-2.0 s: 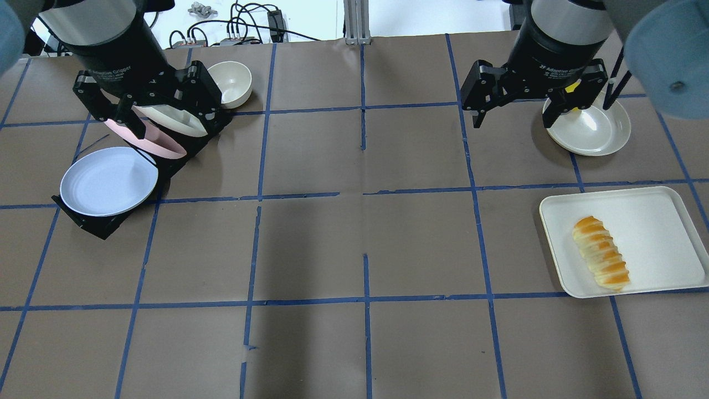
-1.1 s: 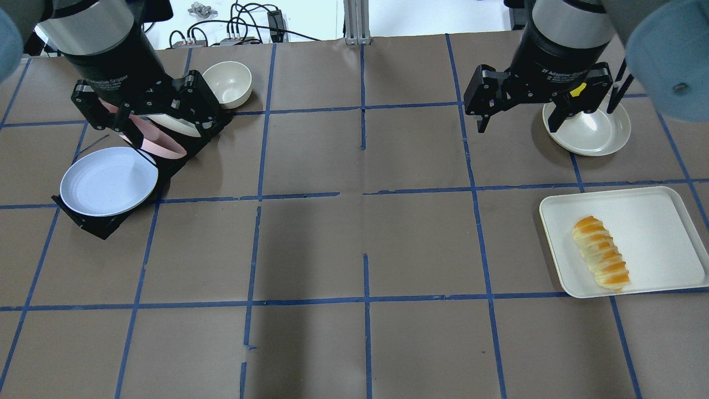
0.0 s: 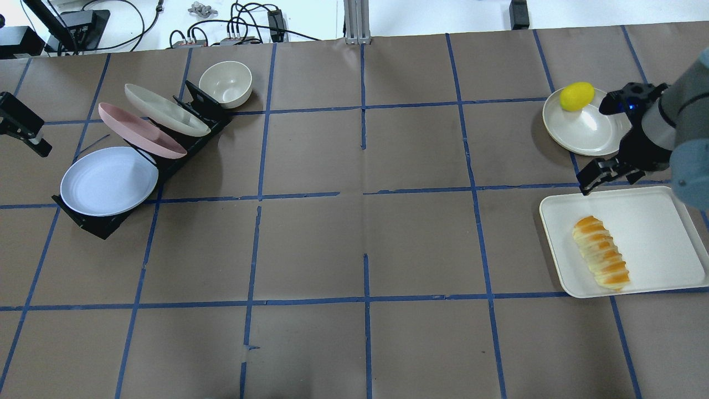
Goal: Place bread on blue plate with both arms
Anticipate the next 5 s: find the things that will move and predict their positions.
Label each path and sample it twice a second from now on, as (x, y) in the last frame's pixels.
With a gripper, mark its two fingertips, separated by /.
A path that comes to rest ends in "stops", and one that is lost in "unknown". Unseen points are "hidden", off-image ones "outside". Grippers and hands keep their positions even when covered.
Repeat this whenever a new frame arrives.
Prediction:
blue plate: (109, 181) (109, 181) (109, 181) (109, 181) (109, 181) (109, 181) (108, 181) (105, 179) (99, 169) (93, 159) (94, 150)
striped bread roll: (600, 253) (600, 253) (600, 253) (600, 253) (600, 253) (608, 248) (643, 222) (673, 195) (621, 184) (568, 172) (518, 161)
robot's left gripper: (0, 158)/(49, 153) (6, 170)/(43, 168) (12, 160)/(44, 159) (43, 162)/(69, 159) (61, 171)/(84, 167) (72, 175)/(84, 173) (76, 174)/(79, 173) (72, 171)/(73, 171) (46, 170)/(47, 170) (12, 161)/(13, 161) (50, 136)/(52, 136)
robot's right gripper: (584, 191)/(628, 181) (577, 227)/(615, 215) (576, 237)/(613, 224) (583, 249)/(619, 238) (588, 258)/(616, 250) (603, 250)/(608, 249) (637, 225)/(642, 224) (687, 192)/(693, 191) (644, 161)/(651, 159) (557, 144)/(564, 143) (517, 154)/(523, 153)

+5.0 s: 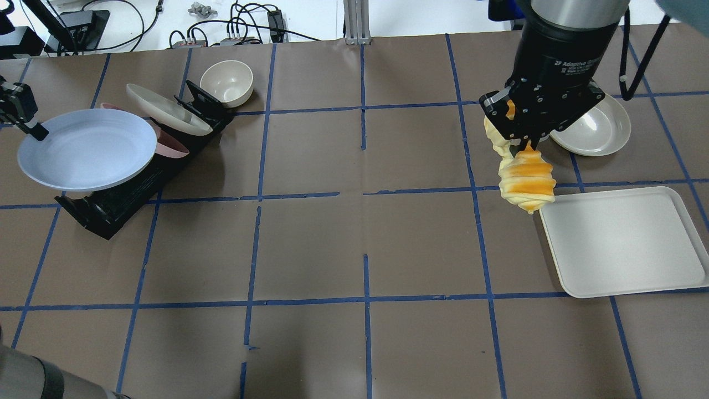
blue plate: (87, 150) (169, 154) (250, 159) (332, 163) (355, 166) (359, 176) stops
striped bread roll: (520, 162) (506, 153) (492, 145) (478, 136) (431, 137) (409, 139) (400, 141) (384, 151) (368, 163) (363, 167) (356, 169)
robot's left gripper: (44, 138)/(46, 137) (145, 131)/(147, 130) (246, 138)/(248, 138) (301, 148)/(302, 148) (319, 150)/(320, 150) (321, 158)/(323, 158) (298, 144)/(320, 146) (236, 132)/(274, 130) (177, 133)/(223, 131) (127, 139)/(182, 139) (149, 136)/(205, 135)
robot's right gripper: (516, 154)/(523, 153) (516, 151)/(523, 149) (500, 146)/(507, 145) (479, 133)/(485, 132) (424, 127)/(429, 126) (406, 127)/(411, 126) (400, 128)/(405, 127) (372, 134)/(376, 134) (368, 150)/(371, 150) (365, 157)/(369, 157) (352, 157)/(382, 153)

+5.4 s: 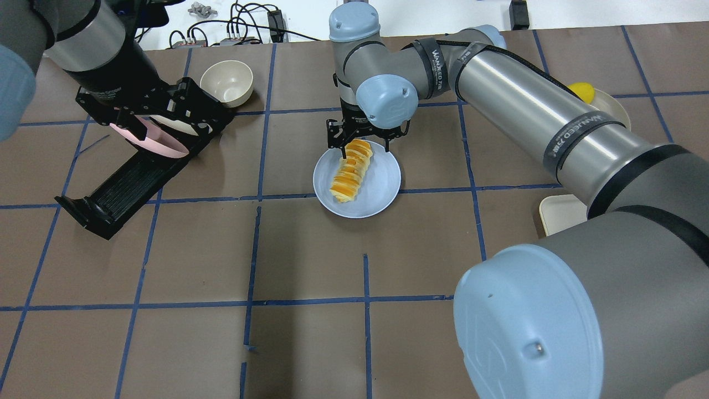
robot's right gripper: (348, 153)/(387, 147) (373, 114)/(415, 105) (437, 62)/(488, 55) (469, 65)/(526, 56) (468, 113)/(528, 108) (485, 140)/(547, 136) (497, 130)/(562, 128) (498, 110)/(563, 107) (497, 102)/(562, 100) stops

